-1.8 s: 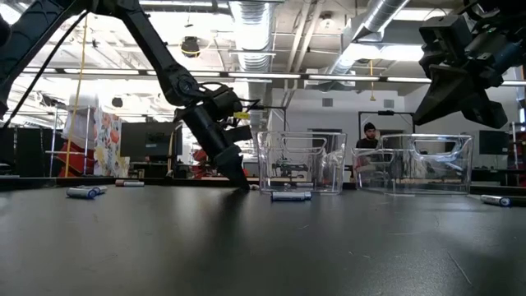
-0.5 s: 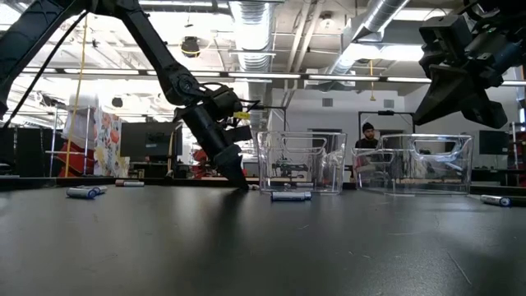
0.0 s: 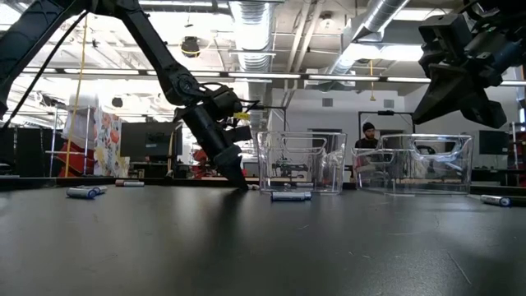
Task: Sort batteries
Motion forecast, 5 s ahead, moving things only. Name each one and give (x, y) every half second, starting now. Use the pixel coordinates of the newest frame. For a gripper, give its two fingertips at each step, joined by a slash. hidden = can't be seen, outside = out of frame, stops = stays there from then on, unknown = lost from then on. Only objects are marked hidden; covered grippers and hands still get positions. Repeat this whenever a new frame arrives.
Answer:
small battery: (245, 187) (245, 187) (234, 186) (227, 179) (237, 129) (265, 104) (292, 129) (302, 157) (300, 171) (286, 185) (283, 186)
robot's left gripper: (238, 192)/(240, 195) (238, 190)/(241, 193) (231, 186)/(234, 188) (224, 178)/(227, 179) (232, 124)/(238, 121) (268, 96)/(273, 92) (294, 133)/(300, 130) (298, 155)/(304, 154) (294, 173)/(299, 174) (287, 178)/(294, 179) (297, 160)/(306, 160)
robot's right gripper: (414, 120)/(416, 121) (415, 120)/(416, 121) (415, 120)/(416, 121) (415, 120)/(416, 121) (415, 120)/(416, 121) (415, 120)/(416, 121) (417, 122)/(418, 124) (422, 128)/(423, 130) (426, 128)/(426, 129) stops

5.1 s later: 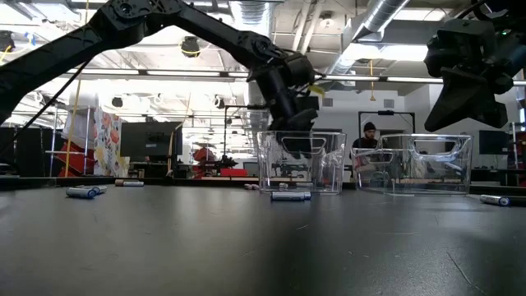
robot's left gripper: (300, 154)/(310, 154) (296, 136)/(305, 134) (286, 104)/(294, 101) (285, 109)/(293, 105) (300, 121)/(309, 114) (306, 123)/(317, 118) (247, 102)/(259, 95) (205, 86)/(214, 75) (171, 75)/(175, 65) (148, 76)/(150, 66) (141, 86)/(142, 77)
robot's right gripper: (429, 127)/(429, 129) (429, 127)/(429, 129) (428, 127)/(429, 129) (428, 126)/(429, 128) (428, 127)/(429, 128) (434, 126)/(435, 128) (432, 126)/(433, 128) (390, 103)/(390, 104) (342, 87)/(342, 87) (322, 110)/(327, 111) (318, 137)/(334, 139)

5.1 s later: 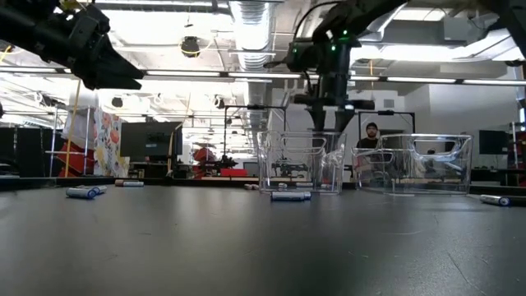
small battery: (283, 186) (279, 185) (275, 185) (235, 186) (213, 187) (208, 187) stops
clear plastic bin: (302, 162) (290, 162) (279, 161) (245, 161) (225, 160) (218, 160) stops
copper and black battery: (251, 187) (244, 187) (236, 187) (198, 185) (165, 185) (146, 184) stops
robot's right gripper: (319, 144)/(336, 144) (327, 164)/(334, 164) (307, 161)/(308, 161) (276, 164)/(276, 164) (258, 163)/(258, 163) (256, 163)/(261, 164) (255, 155)/(266, 157) (280, 104)/(293, 106) (351, 73)/(360, 72) (424, 103)/(438, 102) (433, 136)/(446, 135)

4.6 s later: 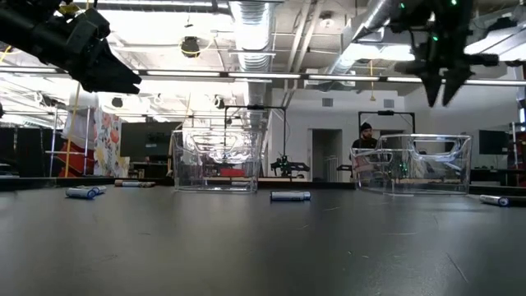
clear plastic bin: (414, 165) (414, 165) (406, 165) (386, 164) (367, 163) (340, 162) (313, 162) stops
robot's right gripper: (432, 110)/(446, 109) (432, 139)/(445, 138) (436, 154)/(448, 152) (438, 163)/(439, 163) (392, 156)/(393, 156) (348, 160)/(348, 160) (338, 156)/(339, 157) (341, 157)/(343, 157) (340, 156)/(348, 156) (336, 108)/(347, 111) (349, 81)/(359, 86)

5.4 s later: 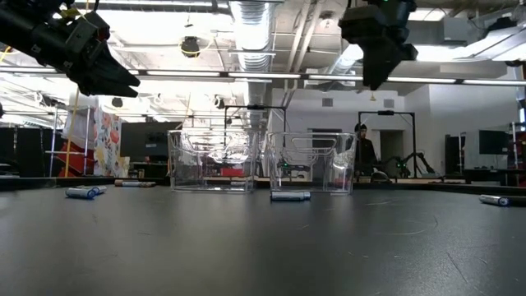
silver and blue battery: (495, 200) (495, 200) (495, 200) (495, 200) (495, 200) (495, 200) (495, 200) (484, 200) (453, 200) (427, 200) (406, 199)
robot's right gripper: (369, 89)/(376, 93) (395, 102)/(400, 108) (422, 98)/(427, 106) (452, 120)/(454, 128) (483, 153)/(484, 158) (524, 182)/(518, 183) outside/(524, 201) (524, 202)/(518, 201) outside outside/(522, 197) (517, 198)/(513, 198)

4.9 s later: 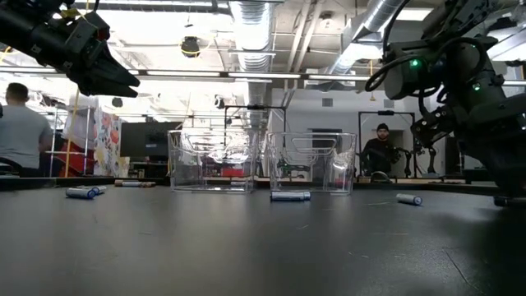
silver and blue battery: (409, 199) (394, 199) (382, 199) stops
black copper-top battery: (514, 201) (514, 201) (514, 201) (503, 185) (463, 146) (368, 88) (298, 96) (287, 131) (294, 151) (299, 168) (302, 176)
robot's right gripper: (521, 198)/(517, 198) outside outside/(524, 211) (517, 201)/(517, 200) (475, 154)/(476, 154) (347, 73)/(349, 74) (276, 90)/(277, 91) (286, 157)/(287, 158) (286, 168)/(288, 169) (299, 167)/(300, 167) (310, 181)/(311, 181)

